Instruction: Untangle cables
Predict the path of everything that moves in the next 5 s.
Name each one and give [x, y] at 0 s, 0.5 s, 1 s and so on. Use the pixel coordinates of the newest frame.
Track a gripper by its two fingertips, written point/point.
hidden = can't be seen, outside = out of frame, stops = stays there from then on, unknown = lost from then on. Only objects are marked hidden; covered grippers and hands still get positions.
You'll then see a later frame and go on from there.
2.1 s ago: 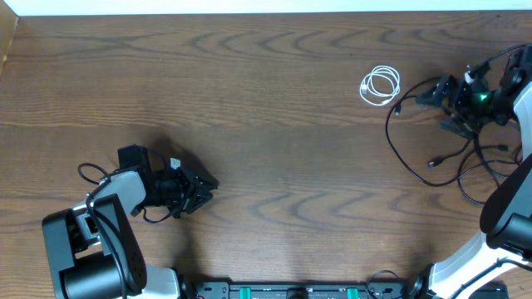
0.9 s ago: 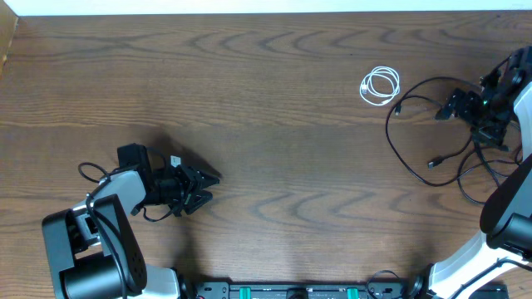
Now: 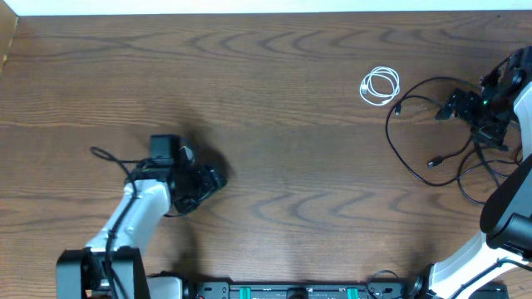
robot's left gripper: [200, 195]/[223, 180] [182, 200]/[217, 187] [182, 191]/[217, 179] stops
robot's right gripper: [439, 114]/[474, 135] [439, 114]/[474, 135] [439, 114]/[474, 135] [439, 114]/[474, 135] [439, 114]/[474, 135] [439, 114]/[474, 135] [440, 114]/[474, 135] [452, 85]/[496, 103] [408, 95]/[461, 95] [412, 137]/[476, 114] [416, 184]/[481, 164]

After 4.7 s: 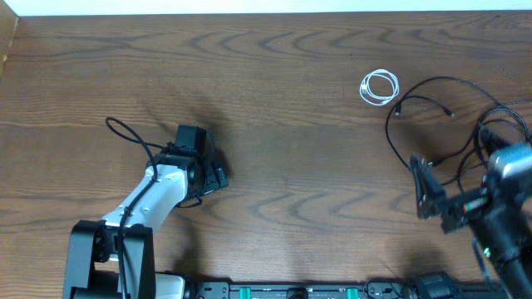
robot's left gripper: [182, 191]/[217, 179] [182, 191]/[217, 179] [182, 191]/[217, 179] [182, 191]/[217, 179] [182, 191]/[217, 179] [182, 191]/[218, 179] [182, 191]/[218, 179] [182, 191]/[218, 179] [182, 191]/[217, 180] [167, 189]/[204, 178] [147, 179]/[182, 162]
robot's right gripper: [411, 155]/[475, 131] [412, 184]/[476, 166] [409, 159]/[468, 152] [402, 166]/[450, 165] stops

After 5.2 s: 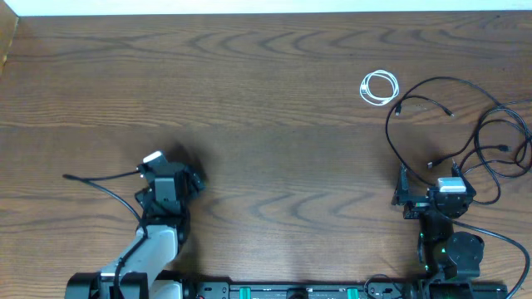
robot's left gripper: [149, 185]/[183, 168] [150, 189]/[183, 172] [148, 198]/[181, 179] [148, 211]/[181, 192] [144, 184]/[181, 171] [149, 173]/[192, 170] stops

